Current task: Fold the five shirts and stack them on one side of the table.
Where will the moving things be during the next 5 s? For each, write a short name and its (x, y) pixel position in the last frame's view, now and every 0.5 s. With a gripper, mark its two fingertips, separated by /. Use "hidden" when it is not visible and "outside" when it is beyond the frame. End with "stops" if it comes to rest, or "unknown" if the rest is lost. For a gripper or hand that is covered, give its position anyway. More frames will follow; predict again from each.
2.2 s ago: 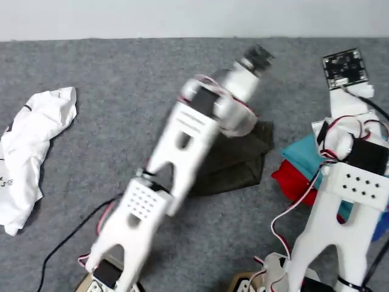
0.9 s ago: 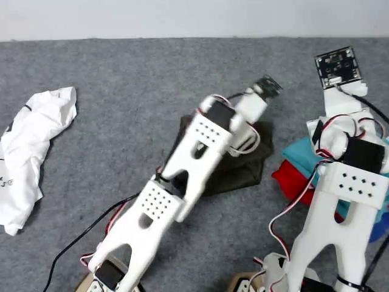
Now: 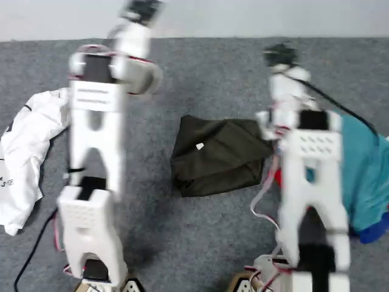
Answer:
left gripper: (135, 101)/(145, 102) (97, 116)/(105, 118) (97, 116)/(105, 119) (97, 117)/(105, 120) stops
right gripper: (267, 130)/(278, 128) (220, 131)/(231, 125) (220, 130)/(231, 125) (221, 130)/(230, 125) (221, 130)/(229, 126) (222, 135)/(228, 132) (236, 146)/(242, 143) (252, 156)/(258, 153) (245, 158)/(253, 154) (221, 148)/(233, 143) (225, 161)/(235, 156)

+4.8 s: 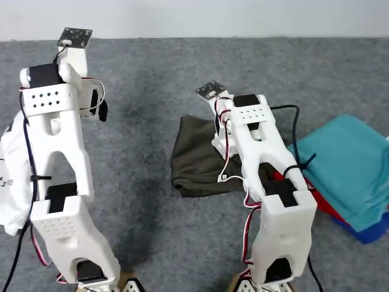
dark olive green shirt: (221, 156) (222, 158) (223, 161) (224, 162) (224, 163) (243, 158) (277, 148) (319, 153) (348, 158) (354, 162) (353, 162)
left gripper: (97, 118)/(105, 120) (98, 123)/(106, 126) (103, 123)/(110, 126) (106, 123)/(114, 126) (108, 123)/(115, 126) (108, 123)/(115, 126) (108, 123)/(115, 126) (108, 123)/(115, 126) (108, 123)/(115, 126) (102, 131)/(113, 134) (92, 144)/(109, 147)
right gripper: (223, 156)/(234, 151) (229, 168)/(235, 165) (244, 183)/(251, 180) (246, 161)/(258, 157) (237, 146)/(247, 143) (256, 141)/(263, 139) (295, 128)/(302, 127) (354, 146)/(360, 148) outside outside outside

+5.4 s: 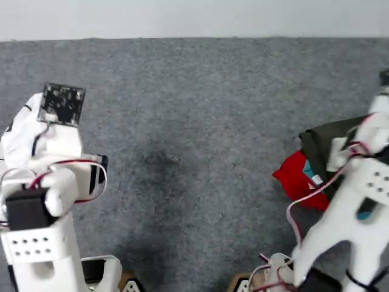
left gripper: (84, 155)/(106, 158) (101, 161)/(123, 167) (117, 168)/(140, 176) (126, 182)/(139, 187) (132, 195)/(140, 198) (127, 201)/(134, 205) (90, 196)/(98, 197) (53, 190)/(61, 189) (36, 191)/(46, 189) (29, 198)/(43, 195) (15, 204)/(33, 202)
right gripper: (334, 165)/(349, 170) (315, 179)/(329, 181) (296, 193)/(308, 192) (291, 195)/(302, 192) (289, 195)/(298, 193) (286, 195)/(295, 193) (272, 196)/(280, 193) (258, 197)/(266, 193) (250, 198)/(257, 193) stops

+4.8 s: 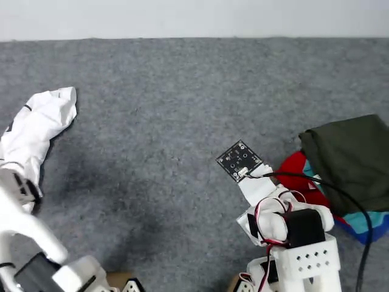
white shirt with black print: (29, 153) (29, 153) (29, 153) (30, 153) (30, 153) (30, 153) (30, 153) (36, 152) (62, 147) (88, 143) (113, 136)
left gripper: (22, 202)/(38, 198) (5, 207)/(24, 207) (7, 207)/(19, 208) (32, 155)/(42, 153) (34, 156)/(47, 154) (29, 174)/(50, 171) (22, 191)/(56, 187) (24, 201)/(65, 196) (60, 175)/(88, 174) (95, 150)/(112, 152) (124, 126)/(130, 130)
right gripper: (247, 199)/(255, 194) (247, 199)/(255, 194) (247, 199)/(255, 194) (247, 199)/(255, 194) (247, 199)/(255, 194) (247, 199)/(255, 194) (247, 199)/(255, 194) (248, 199)/(255, 194) (250, 198)/(258, 193) (253, 197)/(260, 193) (255, 196)/(263, 192)

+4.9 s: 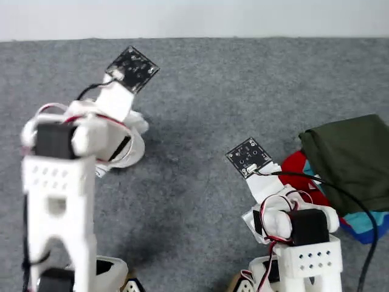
white shirt with black print: (109, 139) (127, 126) (144, 114) (181, 136) (169, 154) (148, 157) stops
left gripper: (123, 130)/(130, 135) (124, 107)/(131, 112) (126, 84)/(133, 89) (138, 62)/(145, 67) (116, 105)/(123, 108) (99, 151)/(105, 153) (103, 160)/(109, 162) (108, 163)/(115, 164) stops
right gripper: (255, 196)/(262, 192) (259, 196)/(266, 192) (262, 195)/(270, 191) (281, 195)/(289, 193) (286, 196)/(295, 194) (247, 195)/(257, 189) (204, 190)/(216, 181) (175, 183)/(189, 172) (169, 181)/(181, 171) (168, 180)/(177, 173) (168, 178)/(174, 174)

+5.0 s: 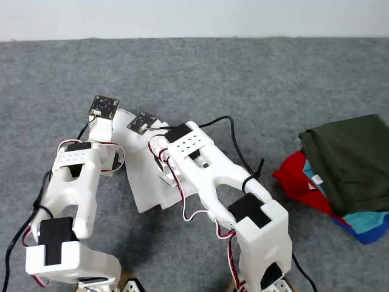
white shirt with black print: (146, 156) (159, 153) (182, 142) (189, 133) (194, 128) (202, 151) (202, 152) stops
left gripper: (109, 163)/(116, 165) (109, 163)/(116, 165) (110, 161)/(117, 163) (105, 124)/(113, 127) (105, 126)/(112, 128) (94, 133)/(128, 134) (125, 173)/(153, 181) (128, 177)/(148, 185) (131, 182)/(144, 188) (133, 179)/(142, 184) (135, 171)/(142, 176)
right gripper: (168, 178)/(174, 174) (193, 147)/(199, 143) (233, 123)/(239, 120) (240, 103)/(248, 100) (259, 87)/(267, 83) (255, 100)/(264, 96) (253, 102)/(262, 98) stops

